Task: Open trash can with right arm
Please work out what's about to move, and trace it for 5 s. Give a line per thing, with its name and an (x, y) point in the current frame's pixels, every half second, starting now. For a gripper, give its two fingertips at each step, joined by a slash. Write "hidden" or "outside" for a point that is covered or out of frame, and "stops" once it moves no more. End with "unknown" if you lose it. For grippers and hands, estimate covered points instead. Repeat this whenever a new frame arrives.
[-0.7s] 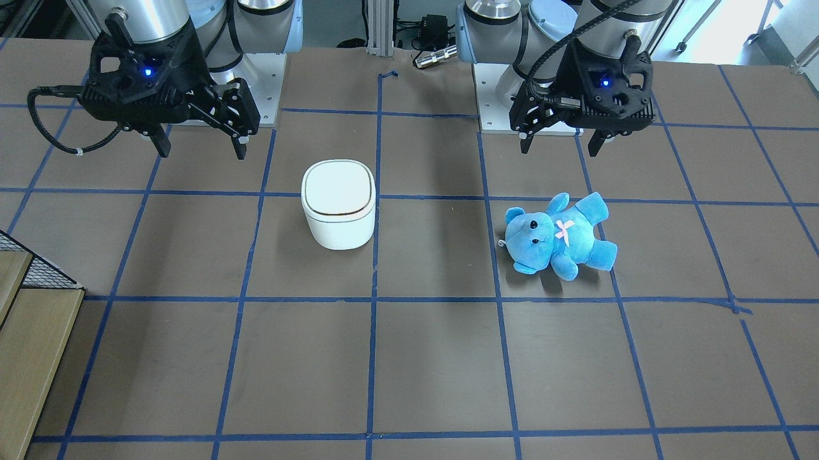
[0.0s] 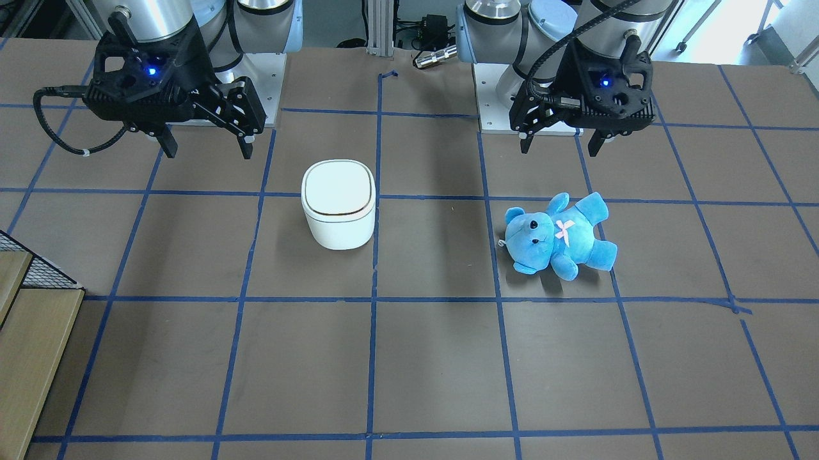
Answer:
white trash can lid: (338, 187) (338, 187) (338, 187) (338, 187) (338, 187) (338, 187) (338, 187) (338, 187) (341, 183) (353, 170) (353, 170)
robot's right gripper: (245, 155)/(176, 152) (244, 154)/(177, 151) (244, 147)/(205, 145) (281, 143)/(281, 143) (314, 169)/(314, 169) (319, 187)/(319, 187) (319, 190)/(319, 190) (326, 175)/(304, 172) (291, 154)/(227, 146) (248, 153)/(178, 146) (249, 150)/(179, 146)

